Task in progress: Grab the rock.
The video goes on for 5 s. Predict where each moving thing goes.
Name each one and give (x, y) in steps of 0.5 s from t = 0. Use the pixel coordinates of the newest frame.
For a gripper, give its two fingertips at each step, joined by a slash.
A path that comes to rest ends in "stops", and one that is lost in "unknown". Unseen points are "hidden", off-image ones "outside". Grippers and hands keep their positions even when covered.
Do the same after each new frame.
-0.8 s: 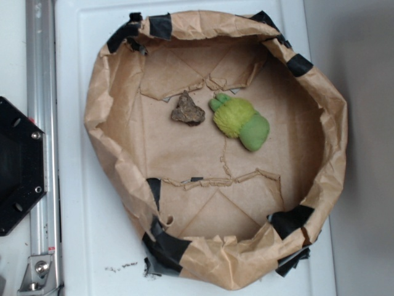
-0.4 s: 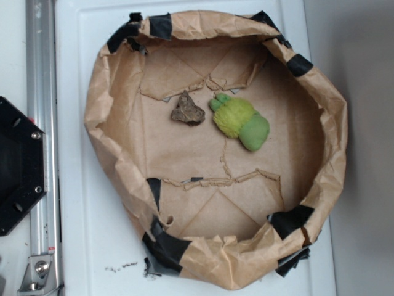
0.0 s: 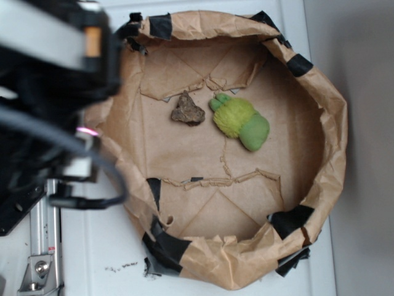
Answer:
brown rock: (188, 111) hidden hidden hidden (188, 111) hidden hidden hidden hidden hidden (156, 112)
black robot gripper: (40, 99)/(98, 105) (126, 101)/(172, 109) (178, 101)/(215, 112) (178, 98)/(215, 110) (179, 96)/(215, 109) (172, 102)/(205, 116) (163, 104)/(195, 118) (160, 100)/(192, 114) (153, 94)/(188, 107) (145, 88)/(182, 99) (140, 85)/(178, 95)

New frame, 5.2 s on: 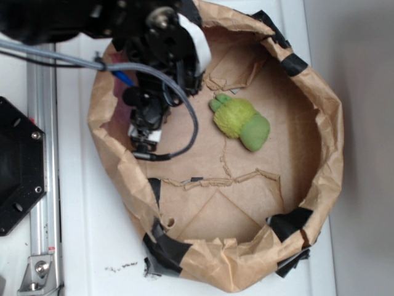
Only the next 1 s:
black robot gripper: (140, 86)/(179, 95) (148, 100)/(183, 104) (150, 104)/(183, 110)

